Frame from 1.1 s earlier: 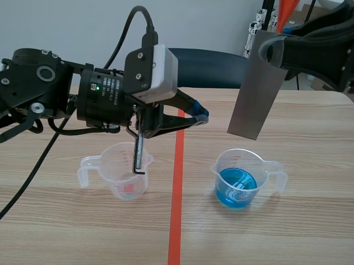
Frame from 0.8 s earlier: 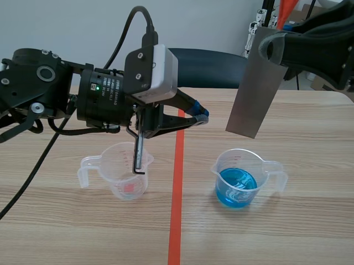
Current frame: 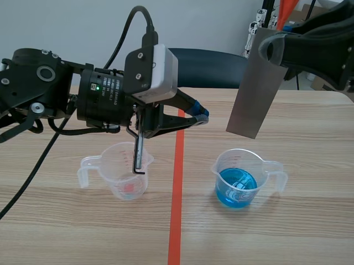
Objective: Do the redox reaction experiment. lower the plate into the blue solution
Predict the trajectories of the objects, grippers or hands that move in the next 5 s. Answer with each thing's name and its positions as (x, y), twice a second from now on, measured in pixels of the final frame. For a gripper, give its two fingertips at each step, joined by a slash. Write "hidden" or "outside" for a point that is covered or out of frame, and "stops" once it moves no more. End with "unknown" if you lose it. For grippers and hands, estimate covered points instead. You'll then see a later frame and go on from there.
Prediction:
metal plate with orange tab: (258, 81) (258, 80) (258, 95) (254, 112) (261, 126) (264, 130) (254, 140) (243, 149) (244, 154) (244, 160) (244, 162)
robot's left gripper: (204, 120)/(204, 120) (195, 124)/(195, 124) (144, 127)/(144, 127) (115, 170)/(115, 170) (113, 201)/(113, 201) (103, 198)/(108, 205) (69, 194)/(97, 214) (39, 231)/(74, 252) (28, 242)/(67, 259) (20, 228)/(61, 243) (22, 221)/(72, 248)
robot's right gripper: (270, 43)/(270, 42) (270, 42)/(270, 41) (268, 59)/(268, 59) (263, 80)/(263, 80) (270, 97)/(270, 96) (273, 105)/(273, 105) (260, 115)/(260, 115) (250, 127)/(250, 127) (246, 142)/(246, 142) (250, 146)/(250, 145) (249, 145)/(249, 145)

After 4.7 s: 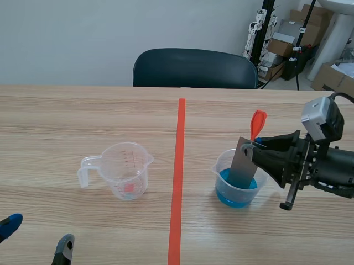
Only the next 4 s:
robot's left gripper: (23, 222)/(66, 240) (23, 221)/(72, 249) (20, 222)/(68, 244) (23, 217)/(70, 239) stops

